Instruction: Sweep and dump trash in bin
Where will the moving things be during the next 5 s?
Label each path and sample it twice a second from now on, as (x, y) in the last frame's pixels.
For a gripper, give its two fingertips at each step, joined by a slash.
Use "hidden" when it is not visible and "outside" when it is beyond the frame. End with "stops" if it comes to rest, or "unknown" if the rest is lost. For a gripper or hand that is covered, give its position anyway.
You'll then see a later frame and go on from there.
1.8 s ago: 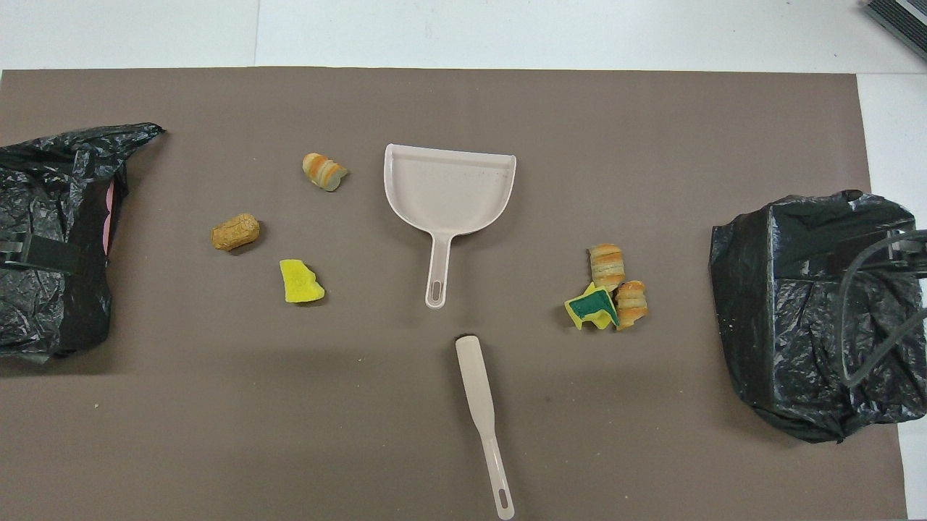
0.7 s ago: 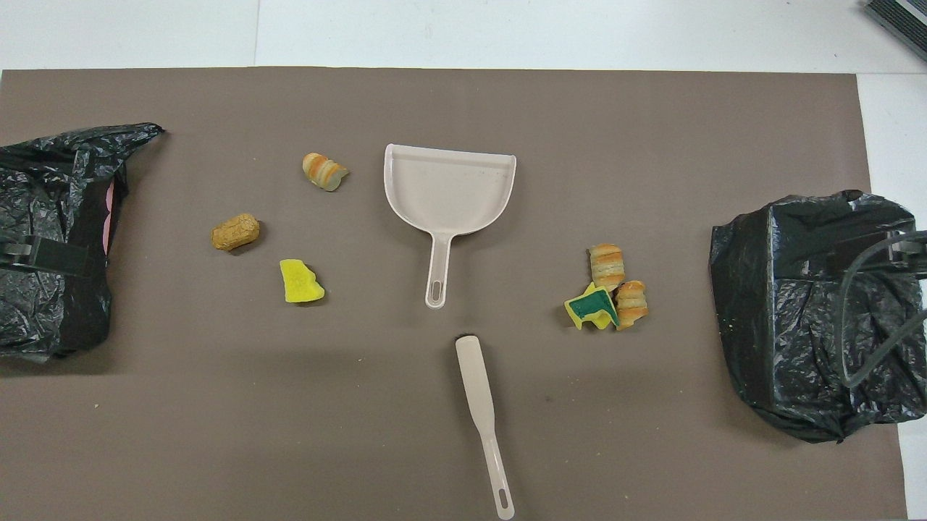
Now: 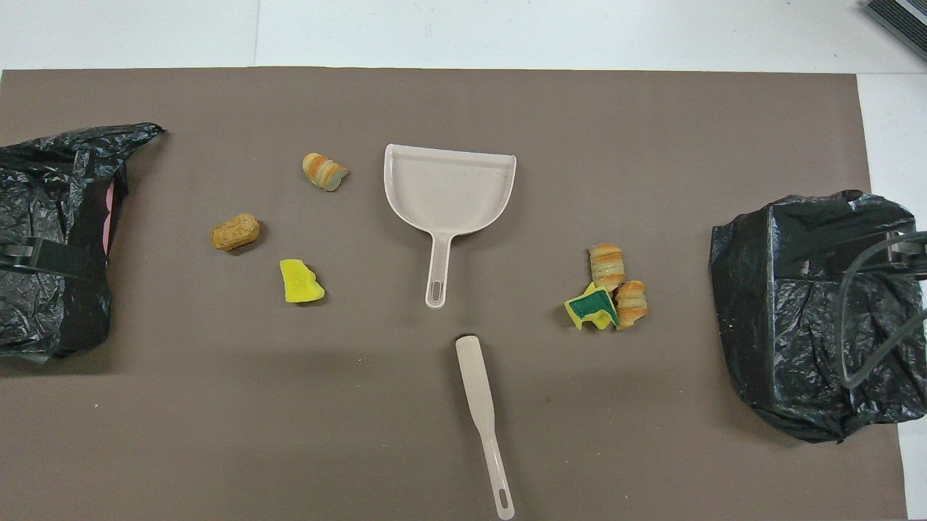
beige hand brush: (484, 424) (484, 424) (484, 424) (484, 424) (484, 424) (484, 424) (484, 424) (484, 424) (471, 418) (450, 407) (426, 395)
robot's left gripper: (83, 268)/(2, 260) (90, 271)/(10, 262) (200, 273)/(127, 268) (331, 307)/(263, 307) (435, 363)/(371, 366) (497, 419)/(438, 418) (536, 464)/(480, 461) (531, 456)/(482, 457) (508, 458)/(486, 460) (471, 440)/(455, 442) (406, 403)/(390, 407)
robot's right gripper: (916, 269)/(833, 266) (916, 269)/(833, 266) (916, 270)/(832, 267) (915, 271)/(832, 268) (916, 272)/(833, 269) (917, 274)/(834, 271) (917, 275)/(834, 272) (916, 276)/(832, 273) (916, 277)/(832, 274) (915, 277)/(832, 274) (904, 283)/(821, 282)

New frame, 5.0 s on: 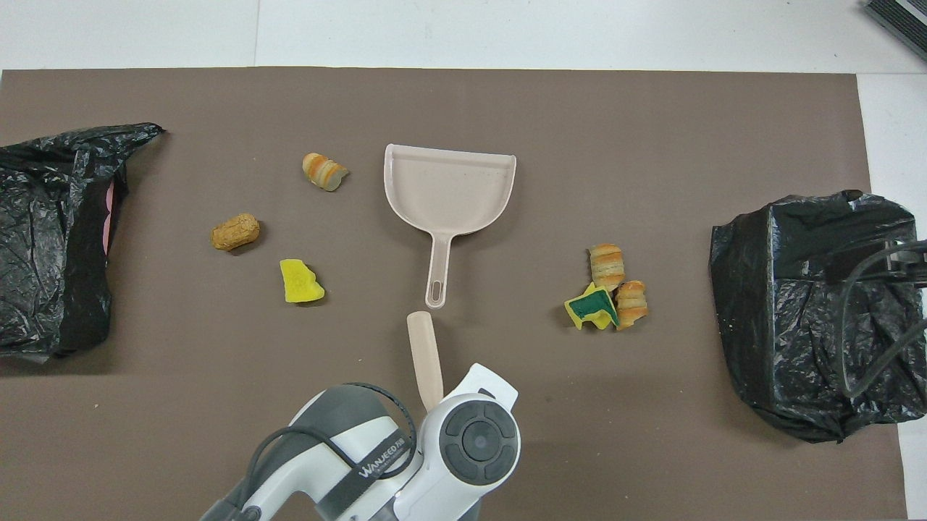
beige dustpan: (449, 211) (449, 211) (449, 211) (449, 211) (449, 211) (449, 211) (451, 213) (460, 213) (496, 221) (488, 266) (478, 301)
beige hand brush: (433, 402) (330, 295) (290, 247) (285, 224) (288, 263) (248, 269) (200, 257) (179, 258) (228, 284) (267, 297) (292, 302)
small striped croissant: (324, 171) (324, 171) (324, 171) (327, 173) (337, 214) (339, 239) (338, 246) (338, 246) (338, 246) (354, 246) (366, 246)
brown nugget: (236, 232) (236, 232) hidden hidden hidden hidden hidden (236, 232) (267, 237) (304, 248) (332, 256)
yellow-green sponge scrap: (301, 282) (301, 282) (301, 282) (301, 282) (301, 295) (301, 300) (301, 300) (301, 300) (302, 300) (317, 310) (329, 318)
robot's left gripper: (411, 407)/(395, 412) (343, 327)/(327, 330) (278, 251)/(262, 252) (284, 240)/(269, 237) (285, 296)/(269, 292) (261, 312)/(245, 307) (181, 289)/(163, 286) (170, 292)/(153, 291) (232, 317)/(216, 316) (296, 337)/(280, 337) (285, 325)/(269, 325)
robot's right gripper: (905, 283)/(822, 282) (826, 277)/(746, 271) (684, 265)/(614, 253) (534, 257)/(477, 241) (473, 268)/(421, 252) (472, 268)/(420, 256) (459, 271)/(435, 265) (471, 265)/(452, 266) (556, 272)/(540, 284) (559, 307)/(554, 326) (540, 315)/(534, 334)

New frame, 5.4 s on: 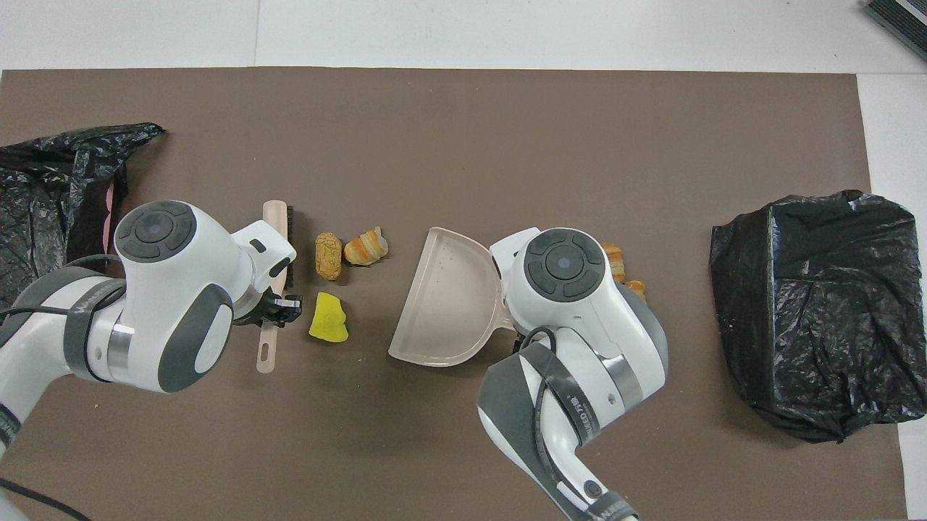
beige dustpan: (465, 300) (453, 297) (449, 295) (449, 295) (449, 295) (449, 295) (449, 295) (449, 294) (496, 265) (654, 255) (839, 275)
beige hand brush: (272, 285) (295, 287) (386, 335) (337, 335) (301, 345) (338, 372) (355, 370) (320, 350) (323, 350) (361, 377) (401, 408)
small striped croissant: (366, 246) (368, 246) (452, 290) (461, 297) (461, 297) (461, 297) (462, 297) (462, 296) (510, 268) (663, 260) (841, 278)
brown nugget: (327, 256) (330, 257) (443, 326) (453, 334) (453, 334) (453, 334) (453, 334) (453, 333) (499, 307) (653, 303) (835, 326)
yellow-green sponge scrap: (329, 318) (330, 319) hidden hidden (356, 318) (386, 320) (418, 322) (416, 320) (460, 289) (611, 282) (792, 306)
robot's left gripper: (297, 319)/(281, 318) (353, 347)/(339, 342) (385, 372)/(371, 366) (361, 353)/(345, 357) (307, 378)/(291, 383) (346, 406)/(330, 405) (370, 409)/(354, 408) (318, 379)/(303, 379) (327, 381)/(311, 382) (394, 416)/(378, 417) (410, 439)/(393, 441)
robot's right gripper: (522, 320)/(515, 337) (518, 321)/(511, 338) (518, 321)/(511, 339) (518, 321)/(511, 338) (518, 321)/(511, 338) (518, 321)/(511, 338) (518, 321)/(511, 338) (519, 318)/(512, 336) (577, 295)/(566, 313) (772, 286)/(760, 306) outside

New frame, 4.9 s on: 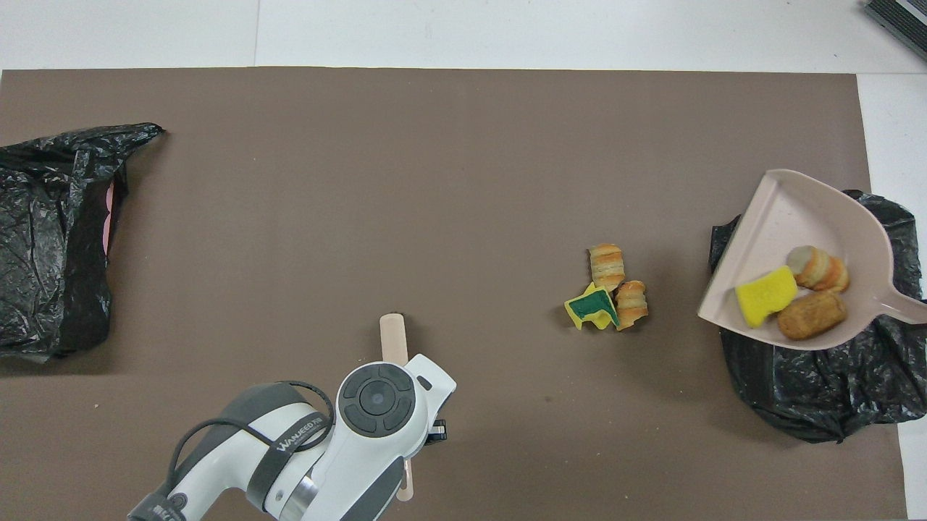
beige dustpan: (817, 265) (920, 311) (926, 318) (914, 322) (919, 327) (920, 324) (791, 241) (663, 223) (504, 191) (462, 185) (427, 193)
small striped croissant: (818, 269) (922, 310) (886, 313) (819, 320) (807, 323) (807, 323) (807, 323) hidden (807, 323) stops
brown nugget: (811, 316) (921, 365) (866, 360) (830, 362) (829, 361) (829, 362) (829, 362) hidden (829, 362) stops
yellow-green sponge scrap: (766, 295) (885, 346) (825, 347) (797, 348) (794, 346) (794, 346) (794, 346) hidden (794, 346) stops
robot's left gripper: (410, 439)/(395, 441) (415, 420)/(364, 426) (354, 324)/(299, 331) (260, 262)/(203, 266) (158, 239)/(92, 243) (82, 242)/(10, 248) (88, 236)/(10, 240) (86, 241)/(7, 244) (101, 241)/(23, 243) stops
robot's right gripper: outside outside outside outside outside outside (814, 304)/(792, 320) (639, 273)/(616, 279) (491, 244)/(471, 246) (440, 249)/(422, 250) (438, 247)/(418, 248)

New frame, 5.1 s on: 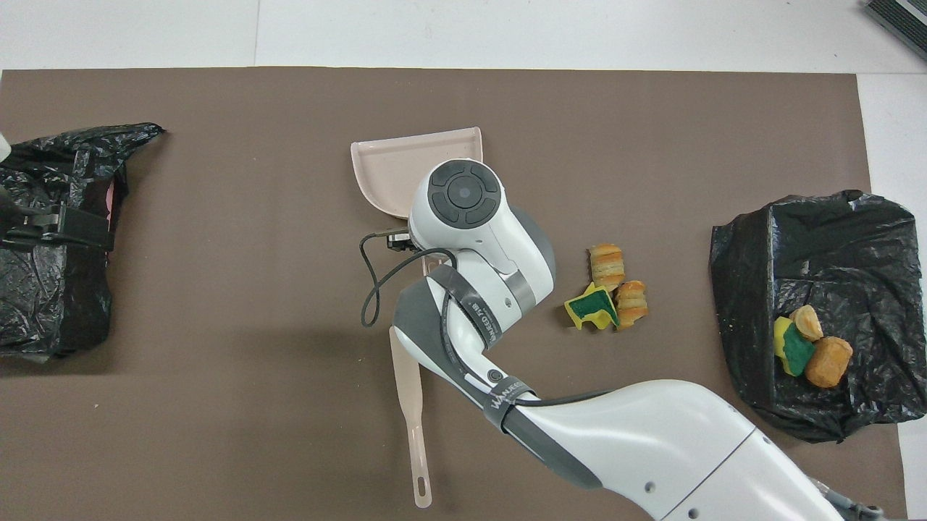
beige dustpan: (417, 195) (417, 195) (417, 195) (417, 195) (417, 195) (417, 195) (417, 195) (419, 195) (417, 190) (393, 178) (355, 167)
beige hand brush: (411, 414) (411, 414) (411, 414) (411, 414) (411, 414) (411, 414) (412, 416) (422, 419) (446, 422) (546, 385) (707, 312)
robot's left gripper: (104, 241)/(26, 242) (106, 241)/(28, 243) (168, 247)/(95, 242) (289, 236)/(223, 230) (403, 244)/(344, 242) (443, 247)/(388, 245) (453, 242)/(402, 242) (441, 245)/(416, 247) (411, 227)/(393, 227) (344, 194)/(325, 193) (300, 220)/(286, 210)
robot's right gripper: (442, 243)/(414, 246) (479, 248)/(419, 251) (500, 325)/(437, 336) (475, 426)/(415, 445) (454, 442)/(399, 460) (445, 436)/(395, 452) (429, 444)/(414, 448) (436, 448)/(421, 452) (484, 455)/(468, 458) (587, 419)/(569, 419) (725, 340)/(707, 341)

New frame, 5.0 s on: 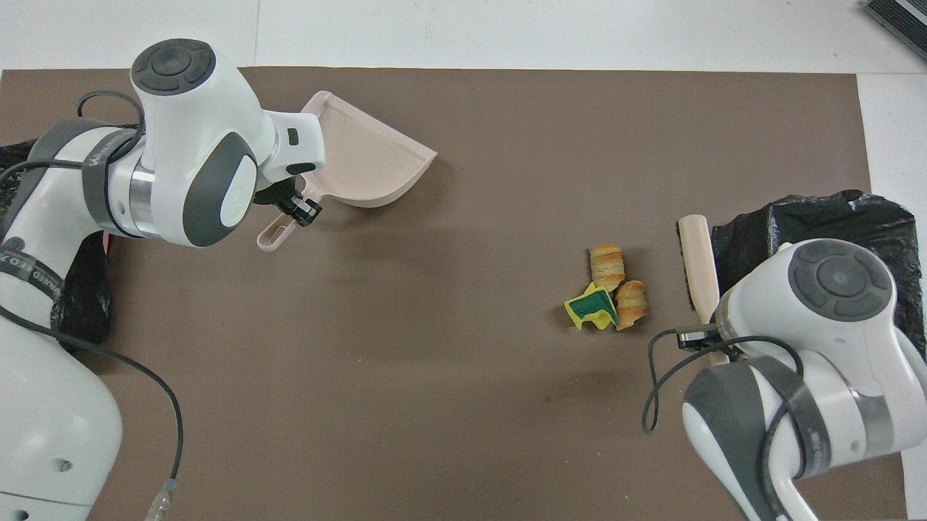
beige dustpan: (355, 164) (352, 217) (403, 257) (424, 287) (428, 298) (421, 298) (391, 272) (342, 251) (206, 224) (81, 234) (8, 244)
beige hand brush: (708, 313) (683, 307) (623, 320) (568, 320) (544, 318) (516, 306) (568, 315) (543, 354) (488, 427) (484, 435) (477, 438)
yellow-green sponge scrap: (591, 307) (591, 307) (574, 310) (524, 307) (491, 308) (412, 306) (372, 276) (321, 255) (184, 224) (83, 227) hidden
striped bread roll: (607, 266) (607, 266) (586, 269) (536, 265) (508, 266) (445, 268) (412, 243) (367, 221) (241, 190) (146, 192) hidden
striped bread roll: (632, 304) (631, 304) (603, 304) (549, 302) (517, 306) (433, 318) (397, 293) (350, 273) (219, 247) (119, 252) hidden
robot's left gripper: (303, 217)/(288, 208) (288, 255)/(279, 240) (328, 289)/(322, 272) (355, 318)/(352, 299) (356, 329)/(354, 311) (355, 321)/(353, 303) (306, 285)/(305, 267) (202, 245)/(202, 225) (63, 230)/(65, 209) outside outside
robot's right gripper: (721, 344)/(703, 345) (702, 337)/(686, 340) (639, 352)/(625, 354) (572, 353)/(557, 354) (506, 355)/(492, 354) (531, 340)/(516, 339) (579, 361)/(561, 362) (508, 450)/(491, 451) (494, 466)/(477, 468) (488, 472)/(472, 473) (487, 473)/(472, 474)

